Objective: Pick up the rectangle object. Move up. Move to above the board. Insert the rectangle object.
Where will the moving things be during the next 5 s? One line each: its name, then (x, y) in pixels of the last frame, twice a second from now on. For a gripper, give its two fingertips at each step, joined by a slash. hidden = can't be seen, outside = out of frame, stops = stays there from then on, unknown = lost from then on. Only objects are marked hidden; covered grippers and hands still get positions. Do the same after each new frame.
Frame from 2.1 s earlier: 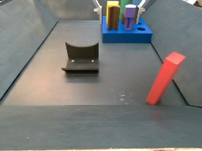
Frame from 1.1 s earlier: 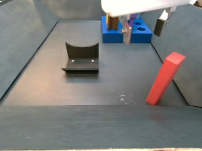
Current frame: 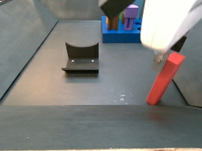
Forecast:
red rectangular block: (165, 78) (165, 78) (165, 78) (166, 77) (165, 76) (167, 74) (173, 61) (178, 48) (190, 28) (197, 12) (175, 7)
gripper: (158, 69)/(174, 52) (158, 80)/(174, 63) (160, 82)/(178, 65) (165, 76)/(173, 69) (163, 74)/(171, 67) (165, 74)/(173, 67) (169, 59)/(177, 52) (177, 44)/(185, 37) (192, 17)/(199, 12) outside outside

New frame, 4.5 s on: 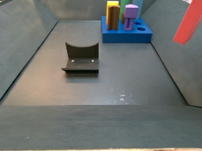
red rectangular block: (197, 12) (175, 7) (154, 3) hidden hidden hidden hidden hidden (109, 1) (110, 3) (111, 5)

